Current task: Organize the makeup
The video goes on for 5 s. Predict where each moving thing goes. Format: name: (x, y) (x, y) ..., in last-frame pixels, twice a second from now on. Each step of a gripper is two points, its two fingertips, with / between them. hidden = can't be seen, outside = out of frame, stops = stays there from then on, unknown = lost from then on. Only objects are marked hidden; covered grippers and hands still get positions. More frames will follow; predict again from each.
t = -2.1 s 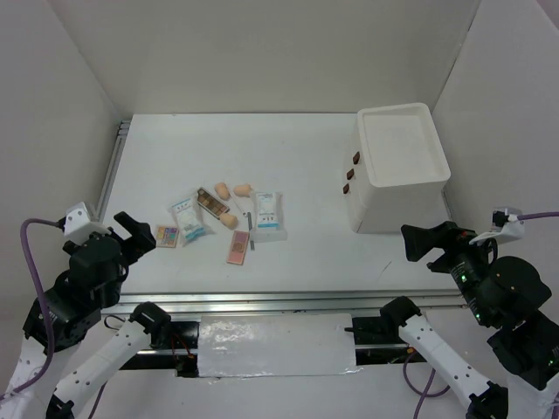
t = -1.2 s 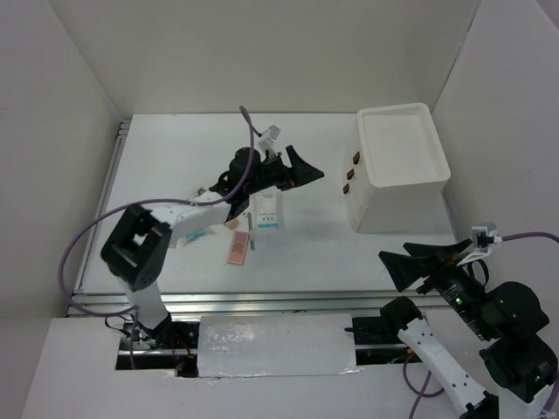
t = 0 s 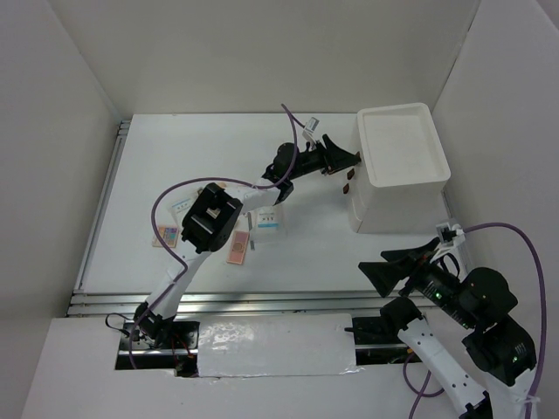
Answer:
white top drawer: (391, 156) (390, 156) (372, 158) (355, 160) stops
beige makeup sponge: (222, 190) (222, 190) hidden hidden hidden (222, 190) (222, 190) (222, 190) (219, 181) (273, 168) (348, 153)
robot's left gripper: (354, 162)/(360, 158) (354, 159)/(355, 159) (329, 159)/(329, 159) (306, 166)/(315, 160) (239, 158)/(264, 145) (201, 184)/(227, 175) (204, 187)/(228, 180) (217, 186)/(222, 184) (213, 186)/(213, 186) (283, 138)/(283, 138) (344, 141)/(354, 140)
robot's right gripper: (361, 263)/(382, 252) (360, 263)/(380, 252) (359, 263)/(379, 252) (359, 261)/(378, 250) (344, 254)/(362, 244) (340, 253)/(358, 245) (340, 254)/(360, 245) (341, 252)/(360, 245) (343, 252)/(363, 245) (348, 250)/(368, 244) (357, 255)/(376, 247)

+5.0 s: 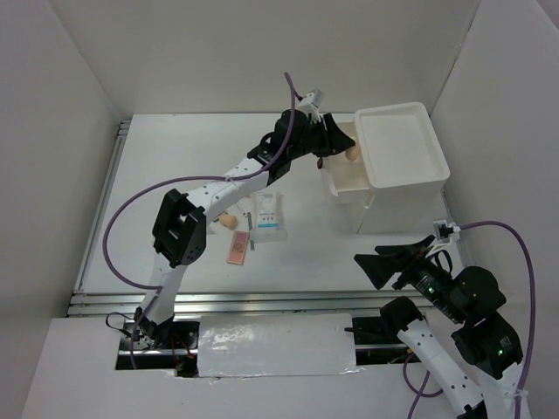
beige makeup sponge: (351, 153) (340, 153) (332, 147) (332, 147) (332, 147) (332, 147) (332, 147) hidden (331, 144) stops
beige makeup sponge: hidden hidden (243, 189) (243, 189) (243, 189) (263, 169) (310, 151) (347, 175) (335, 160) stops
robot's left gripper: (344, 141)/(354, 140) (292, 136)/(320, 130) (219, 182)/(246, 175) (224, 193)/(250, 189) (236, 187)/(248, 184) (238, 180)/(242, 179) (318, 135)/(322, 135) (328, 148)/(353, 149) (202, 186)/(232, 174) (204, 212)/(232, 202) (216, 221)/(237, 213)
robot's right gripper: (357, 255)/(376, 247) (357, 255)/(377, 247) (354, 256)/(373, 248) (348, 257)/(368, 251) (347, 257)/(367, 251) (347, 257)/(367, 251) (352, 253)/(372, 248) (357, 252)/(376, 246) (355, 253)/(374, 246) (343, 253)/(361, 248) (341, 253)/(359, 248)

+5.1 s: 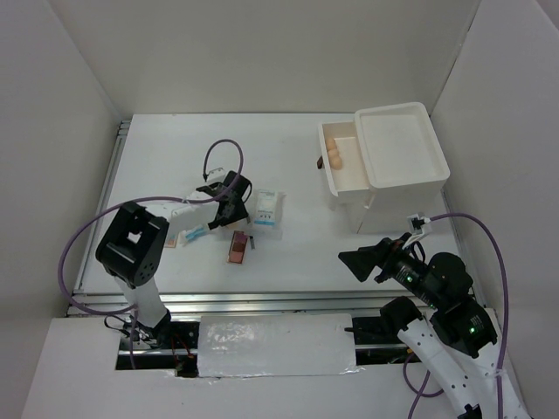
white top drawer: (355, 160) (355, 160) (355, 160) (355, 160) (355, 160) (355, 160) (360, 159) (375, 158) (389, 156) stops
beige makeup sponge: (228, 220) (242, 200) (296, 155) (354, 151) (362, 186) hidden hidden hidden hidden hidden hidden
robot's left gripper: (217, 223)/(238, 215) (228, 212)/(232, 210) (308, 139)/(313, 139) (336, 148)/(363, 150) (271, 132)/(305, 127) (176, 230)/(210, 224) (186, 239)/(218, 240) (191, 239)/(222, 241) (192, 239)/(223, 241) (250, 235)/(275, 235) (331, 180)/(349, 175)
robot's right gripper: (341, 253)/(359, 248) (341, 253)/(360, 248) (346, 251)/(364, 245) (353, 249)/(372, 243) (333, 225)/(349, 225) (286, 166)/(286, 166) (325, 166)/(325, 166) (344, 164)/(344, 164) (350, 164)/(350, 164) (325, 168)/(358, 167) (365, 227)/(385, 213)

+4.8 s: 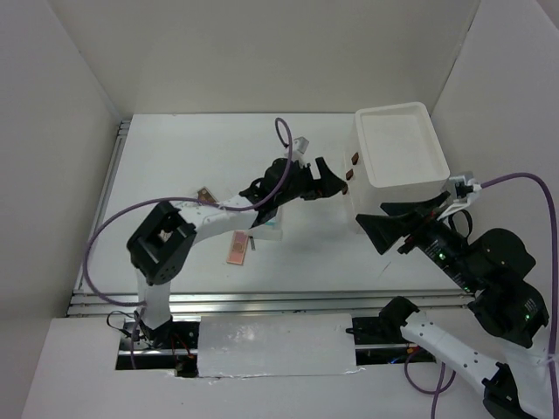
white middle drawer: (383, 174) (383, 174) (383, 174) (383, 174) (382, 174) (376, 174) (357, 176) (347, 177) stops
robot's left gripper: (323, 185)/(345, 183) (330, 183)/(342, 174) (343, 169)/(351, 163) (345, 174)/(351, 169) (349, 172)/(350, 171) (340, 171)/(340, 171) (315, 174)/(315, 174) (295, 173)/(307, 165) (237, 172)/(262, 162) (161, 233)/(192, 219) (166, 242)/(197, 228)
robot's right gripper: (359, 215)/(382, 204) (381, 253)/(393, 231) (376, 255)/(388, 233) (374, 254)/(386, 233) (376, 254)/(388, 232) (377, 254)/(389, 232) (377, 254)/(388, 232) (371, 253)/(382, 231) (353, 248)/(365, 230) (321, 230)/(340, 223) (318, 227)/(341, 225)

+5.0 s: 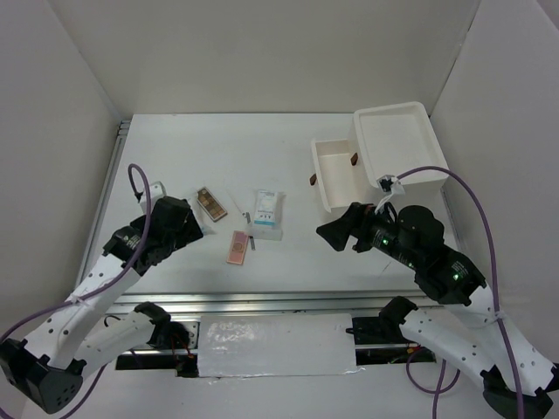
pink blush palette: (238, 247) (238, 247) (238, 247) (238, 247) (258, 225) (294, 189) (339, 167) (341, 175) stops
robot's left gripper: (165, 242)/(196, 228) (208, 251)/(239, 247) (222, 250)/(251, 252) (228, 247)/(250, 247) (227, 252)/(245, 252) (290, 183)/(309, 182) (328, 166)/(345, 163) (316, 151)/(344, 144) (197, 167)/(221, 149) (197, 203)/(220, 189) (202, 211)/(223, 197)
robot's right gripper: (318, 228)/(341, 225) (312, 231)/(338, 229) (311, 239)/(334, 232) (316, 242)/(338, 233) (316, 242)/(338, 233) (336, 233)/(357, 224) (367, 235)/(387, 227) (367, 236)/(387, 228) (347, 243)/(368, 234) (343, 243)/(363, 234) (342, 243)/(362, 234)

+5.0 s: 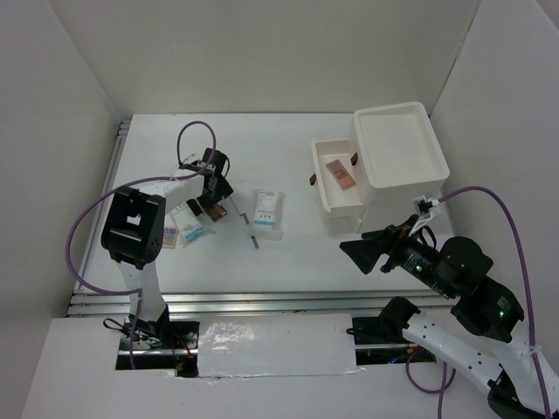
brown eyeshadow palette: (210, 204) (210, 204) (219, 205) (272, 174) (331, 161) (330, 177) stops
robot's left gripper: (201, 211)/(223, 197) (205, 211)/(219, 201) (210, 212)/(226, 203) (266, 175)/(285, 169) (322, 165)/(345, 161) (285, 160)/(315, 152) (140, 226)/(162, 203) (147, 242)/(166, 217) (155, 252)/(168, 225) stops

